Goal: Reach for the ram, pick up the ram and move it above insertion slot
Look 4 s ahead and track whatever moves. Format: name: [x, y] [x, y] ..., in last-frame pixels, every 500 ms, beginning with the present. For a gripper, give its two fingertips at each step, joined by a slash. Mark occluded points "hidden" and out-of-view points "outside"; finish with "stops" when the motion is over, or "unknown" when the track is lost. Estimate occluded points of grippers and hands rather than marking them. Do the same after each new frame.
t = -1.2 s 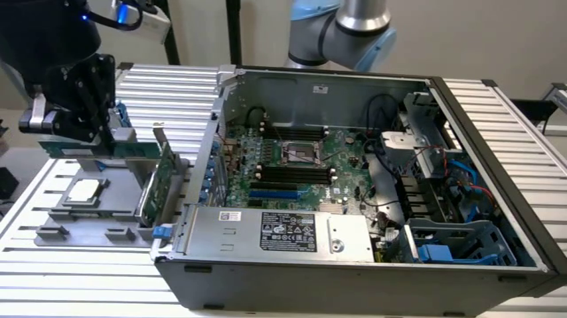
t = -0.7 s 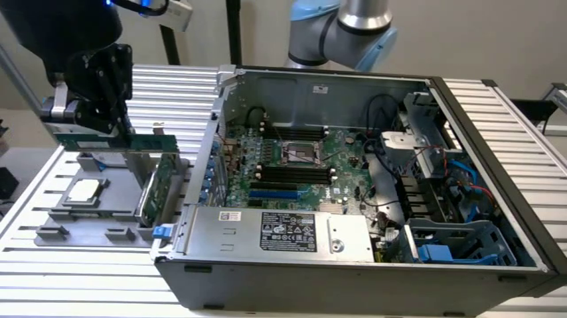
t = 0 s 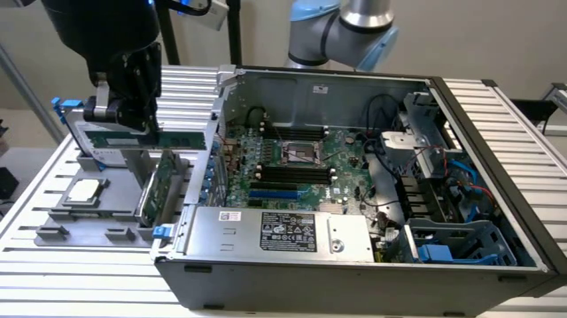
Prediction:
green RAM stick: [145, 140] [165, 139] [184, 138] [202, 136] [220, 133] [234, 130] [247, 126] [260, 122] [272, 117]
black robot gripper: [148, 143]/[152, 137] [168, 143]/[171, 136] [188, 142]/[190, 136] [206, 140]/[209, 134] [222, 138]/[225, 132] [236, 134]/[238, 128] [249, 130]/[251, 124] [262, 126]/[263, 120] [275, 122]/[276, 116]

